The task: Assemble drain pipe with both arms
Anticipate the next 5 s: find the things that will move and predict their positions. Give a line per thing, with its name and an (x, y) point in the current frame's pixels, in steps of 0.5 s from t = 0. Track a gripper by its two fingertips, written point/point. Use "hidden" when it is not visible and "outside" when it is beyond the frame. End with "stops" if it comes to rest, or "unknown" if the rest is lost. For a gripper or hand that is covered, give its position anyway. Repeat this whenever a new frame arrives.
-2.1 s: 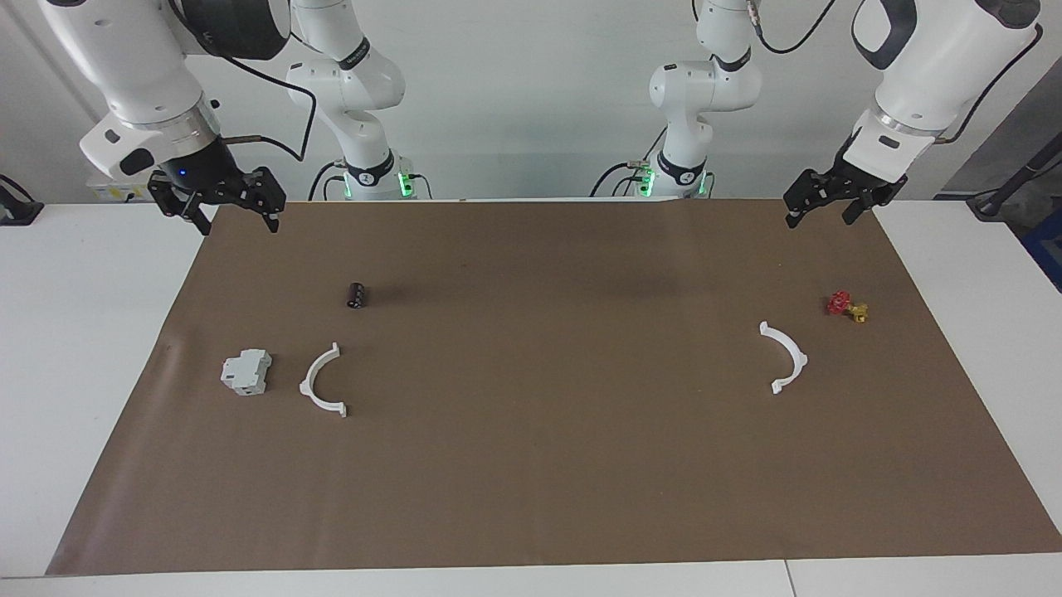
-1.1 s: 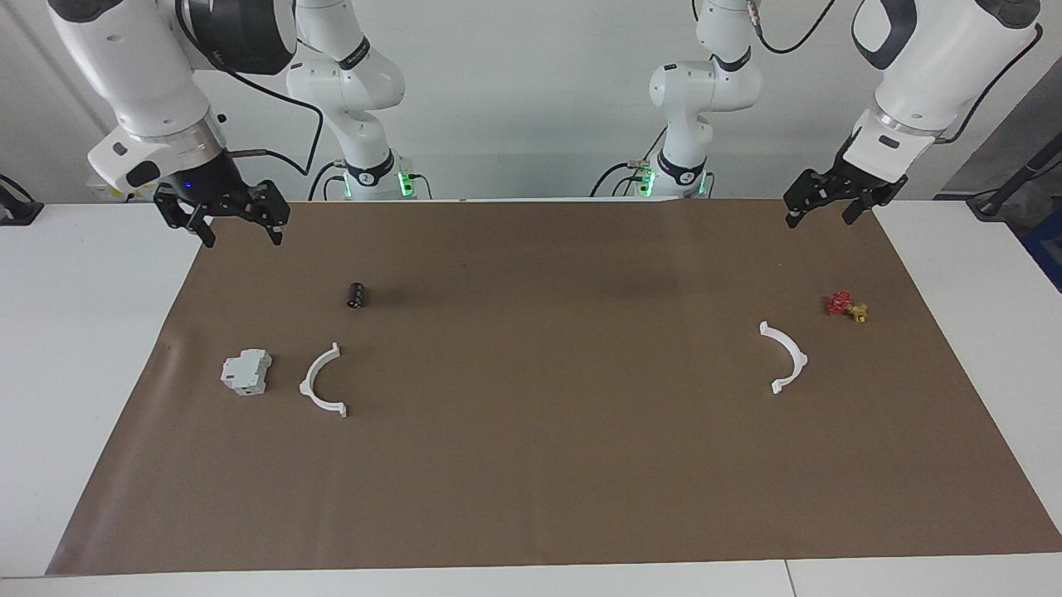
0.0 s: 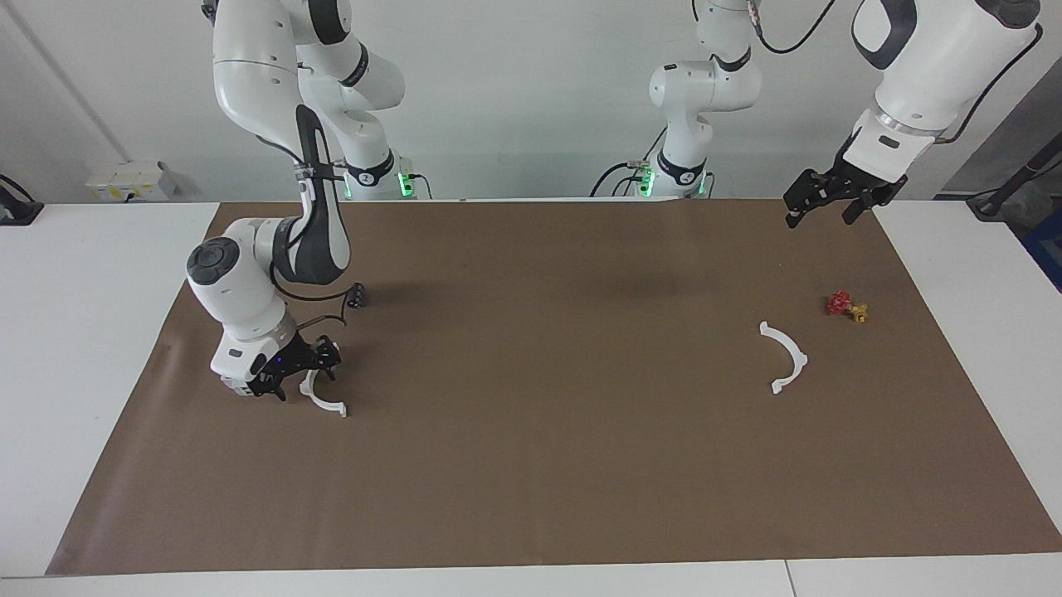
white half-ring pipe clamp: (322, 380) (322, 379) (327, 374) (365, 366) (479, 357) (521, 356) stops
robot's left gripper: (797, 221)/(850, 217) (797, 221)/(850, 217) (797, 221)/(850, 217) (797, 221)/(850, 217) (797, 221)/(850, 217) (797, 221)/(850, 217) (797, 221)/(850, 217) (797, 221)/(850, 217) (798, 221)/(850, 217) (824, 255)/(870, 246) (794, 305)/(833, 292)
robot's right gripper: (284, 396)/(329, 378) (294, 396)/(318, 385) (303, 389)/(314, 385) (403, 363)/(414, 361) (477, 360)/(487, 358) (503, 363)/(513, 362) (505, 363)/(515, 362) (470, 357)/(515, 356) (341, 331)/(395, 333) (249, 289)/(304, 293) (200, 242)/(260, 246)

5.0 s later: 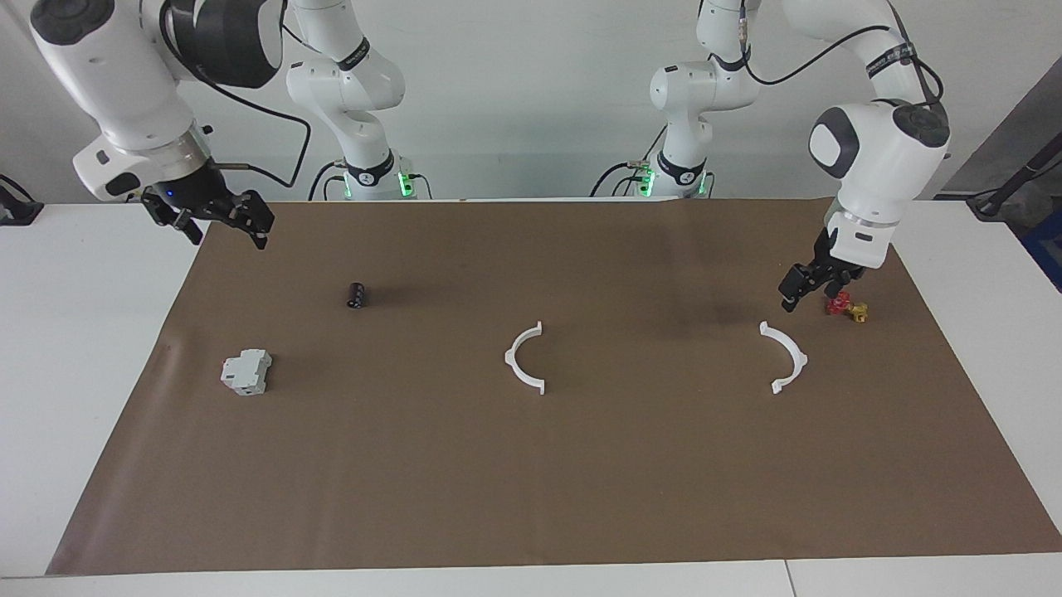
white half-ring pipe clamp: (787, 357) (787, 357) (787, 357) (787, 357) (784, 359) (748, 360) (689, 360) (607, 354) (579, 362) (568, 354) (571, 348)
robot's left gripper: (794, 305)/(833, 292) (782, 331)/(816, 316) (772, 347)/(804, 330) (768, 352)/(800, 335) (770, 353)/(795, 339) (778, 350)/(780, 349) (706, 351)/(709, 349) (595, 336)/(598, 334) (580, 351)/(582, 348) (565, 341)/(567, 339) (571, 334)/(573, 332)

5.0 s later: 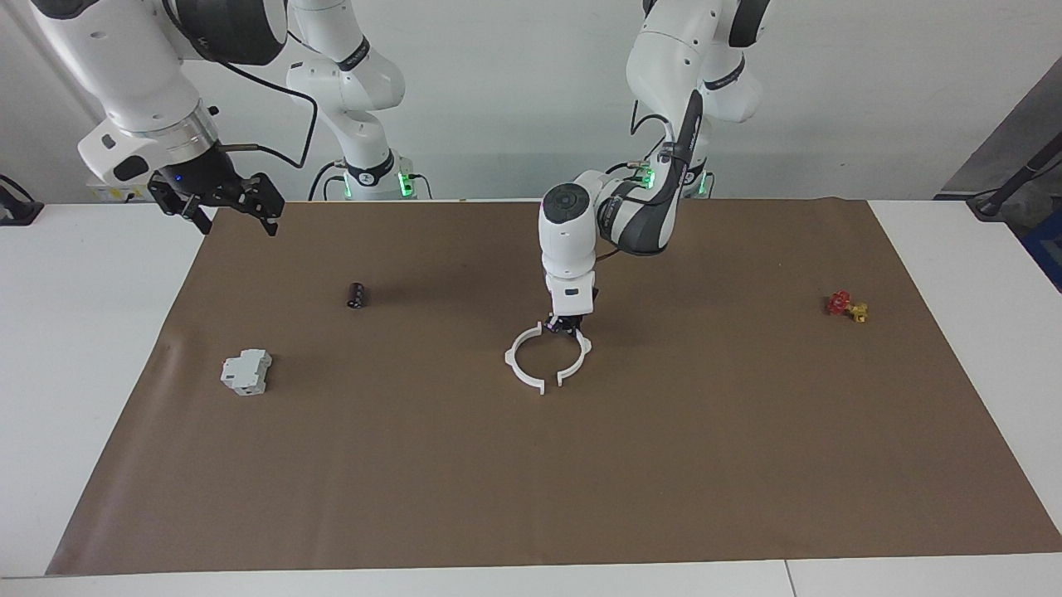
robot's left gripper: (571, 334)/(573, 332) (566, 338)/(568, 336) (565, 342)/(567, 340) (566, 345)/(567, 343) (563, 344)/(566, 342) (563, 344)/(565, 342) (563, 344)/(565, 342) (555, 349)/(570, 335) (548, 352)/(576, 326) (573, 345)/(606, 318) (726, 280)/(769, 256)

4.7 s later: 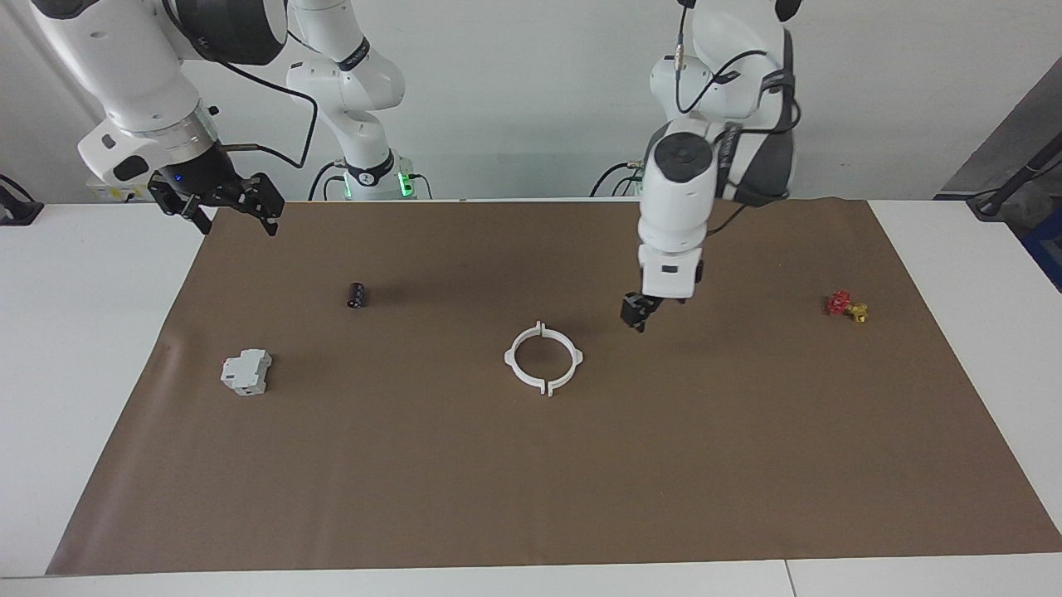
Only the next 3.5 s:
robot's left gripper: (642, 328)/(680, 301) (781, 239)/(827, 219) (792, 216)/(842, 202) (790, 213)/(842, 207) (789, 207)/(843, 200) (782, 216)/(836, 210) stops

